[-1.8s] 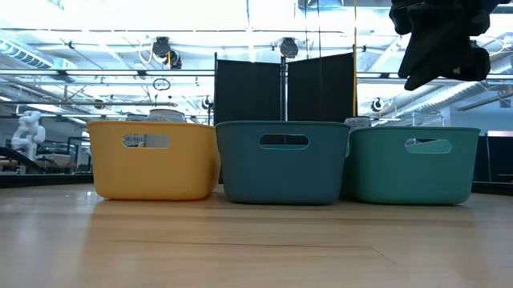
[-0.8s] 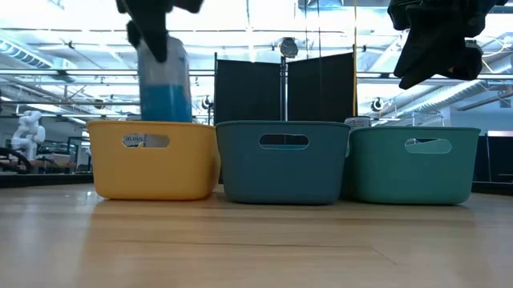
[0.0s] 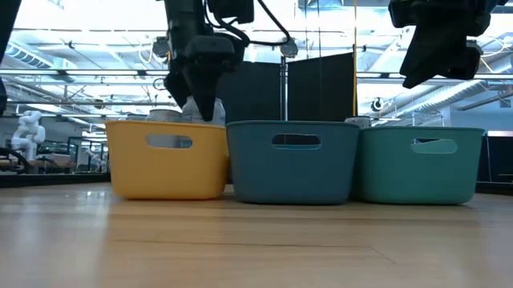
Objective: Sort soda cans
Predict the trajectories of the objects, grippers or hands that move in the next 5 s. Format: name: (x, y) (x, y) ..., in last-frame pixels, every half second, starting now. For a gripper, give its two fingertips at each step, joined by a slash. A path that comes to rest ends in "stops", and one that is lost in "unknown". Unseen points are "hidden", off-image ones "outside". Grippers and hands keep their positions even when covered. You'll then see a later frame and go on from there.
white and blue can: (204, 145) (209, 147) (213, 148) (216, 149) (214, 149) (210, 151) stops
yellow basket: (168, 160) (180, 160) (191, 161) (200, 162) stops
blue basket: (293, 162) (301, 163) (309, 163) (316, 163) stops
green basket: (410, 166) (415, 166) (421, 166) (425, 166) stops
robot's left gripper: (197, 127)/(210, 123) (208, 131)/(223, 129) (208, 132)/(224, 128) (208, 131)/(223, 128) (206, 131)/(223, 128) (205, 131)/(224, 128) (215, 104)/(236, 93) (193, 62)/(200, 47) (131, 73)/(132, 49) (114, 69)/(107, 42) (120, 69)/(109, 47)
robot's right gripper: (401, 76)/(404, 86) (405, 75)/(406, 86) (404, 75)/(406, 86) (406, 74)/(408, 85) (407, 74)/(408, 85) (403, 69)/(405, 81) (398, 65)/(399, 77) (324, 24)/(327, 36) (263, 55)/(263, 55) (242, 126)/(242, 126) (239, 144)/(239, 144)

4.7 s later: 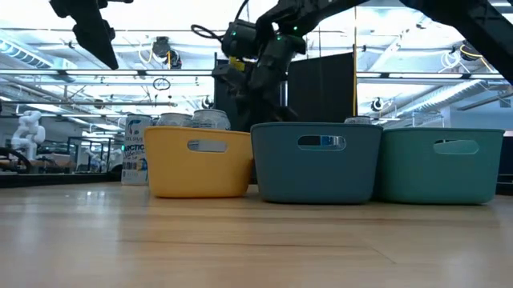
white and blue can: (210, 151) (210, 151) (201, 150) (195, 149) stops
yellow basket: (200, 162) (198, 162) (172, 161) (162, 161) stops
robot's left gripper: (118, 69)/(108, 44) (121, 69)/(109, 48) (122, 69)/(110, 48) (121, 69)/(111, 48) (123, 68)/(112, 47) (123, 68)/(112, 47) (123, 68)/(112, 47) (123, 68)/(112, 47) (124, 68)/(118, 48) (125, 69)/(126, 56) (118, 72)/(118, 62)
robot's right gripper: (238, 140)/(238, 140) (240, 144)/(240, 144) (234, 139)/(234, 139) (219, 131)/(219, 131) (250, 92)/(250, 92) (254, 48)/(254, 48) (252, 47)/(252, 47) (259, 55)/(269, 63) (257, 62)/(280, 73) (206, 64)/(222, 76) (172, 96)/(184, 102)

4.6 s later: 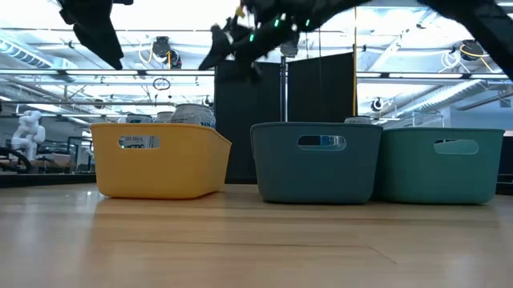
white Celsius can: (137, 150) (137, 150) (137, 150) (137, 150) (137, 150) (137, 150) (137, 150) (137, 149) (136, 147) (135, 145) (178, 109)
robot's left gripper: (123, 70)/(123, 58) (116, 73)/(115, 63) (116, 73)/(114, 63) (120, 71)/(121, 59) (164, 57)/(172, 45) (163, 67)/(180, 62) (138, 98)/(159, 97) (136, 118)/(157, 118) (132, 130)/(147, 131) (128, 134)/(139, 134) (134, 103)/(148, 98)
robot's right gripper: (200, 71)/(214, 82) (166, 100)/(179, 104) (166, 106)/(180, 110) (198, 103)/(213, 110) (291, 68)/(306, 74) (342, 44)/(366, 50) (408, 76)/(437, 88) (420, 63)/(445, 77) (420, 62)/(445, 76) (418, 61)/(443, 76) (417, 61)/(441, 76)

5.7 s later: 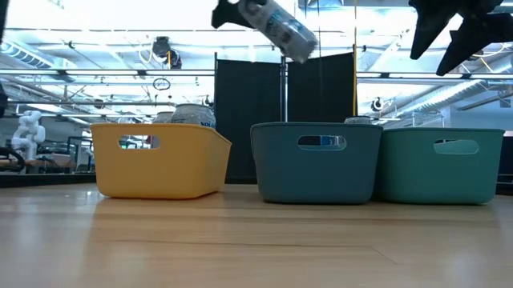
white Celsius can: (278, 26) (277, 88) (260, 130) (252, 129) (252, 132) (251, 139) (253, 142) (257, 144) stops
blue basket: (316, 163) (313, 163) (298, 163) (277, 163) stops
robot's left gripper: (258, 25)/(266, 3) (268, 78)/(271, 66) (249, 115)/(250, 115) (246, 111)/(239, 104) (251, 110)/(248, 108) (245, 119)/(246, 116) (245, 119)/(248, 116) (240, 103)/(248, 97) (230, 91)/(236, 93) (200, 105)/(209, 106) (174, 105)/(190, 101)
robot's right gripper: (412, 59)/(436, 75) (406, 54)/(431, 72) (403, 55)/(428, 73) (404, 55)/(428, 73) (403, 55)/(427, 73) (403, 55)/(427, 73) (404, 55)/(426, 73) (407, 56)/(424, 71) (403, 62)/(421, 74) (386, 58)/(411, 73) (377, 67)/(406, 81)

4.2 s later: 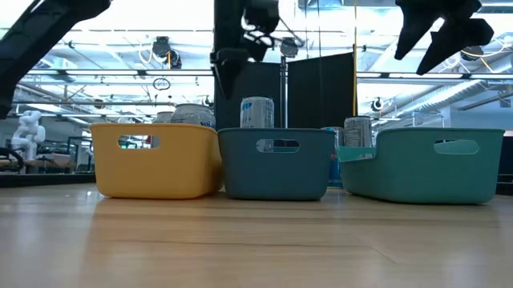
white Celsius can: hidden hidden hidden hidden hidden hidden hidden (247, 74) (287, 48) (294, 91) (287, 122)
robot's left gripper: (223, 97)/(228, 100) (185, 101)/(198, 99) (174, 111)/(190, 108) (166, 124)/(183, 121) (158, 134)/(176, 132) (157, 137)/(172, 136) (178, 122)/(190, 119) (237, 57)/(245, 47) (276, 37)/(282, 21) (285, 79)/(290, 67) (280, 105)/(285, 100)
robot's right gripper: (396, 60)/(416, 74) (382, 62)/(409, 76) (375, 68)/(403, 82) (374, 68)/(403, 82) (376, 68)/(404, 83) (376, 68)/(404, 83) (379, 70)/(406, 83) (379, 70)/(407, 83) (382, 71)/(409, 84) (386, 73)/(411, 85) (388, 73)/(412, 85)

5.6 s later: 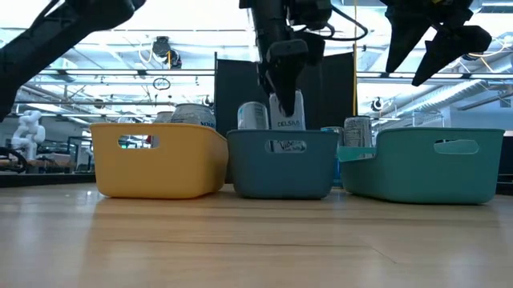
robot's left gripper: (285, 117)/(291, 113) (286, 117)/(293, 113) (285, 117)/(293, 113) (284, 117)/(291, 113) (281, 116)/(289, 116) (277, 114)/(284, 115) (279, 95)/(289, 93) (262, 56)/(273, 53) (257, 62)/(266, 51) (239, 103)/(250, 93) (229, 126)/(237, 121)
robot's right gripper: (388, 73)/(412, 85) (388, 73)/(412, 85) (388, 73)/(412, 85) (388, 73)/(412, 85) (387, 73)/(412, 85) (387, 73)/(411, 85) (384, 74)/(409, 86) (384, 75)/(409, 86) (382, 75)/(409, 87) (370, 68)/(399, 83) (342, 45)/(366, 66)

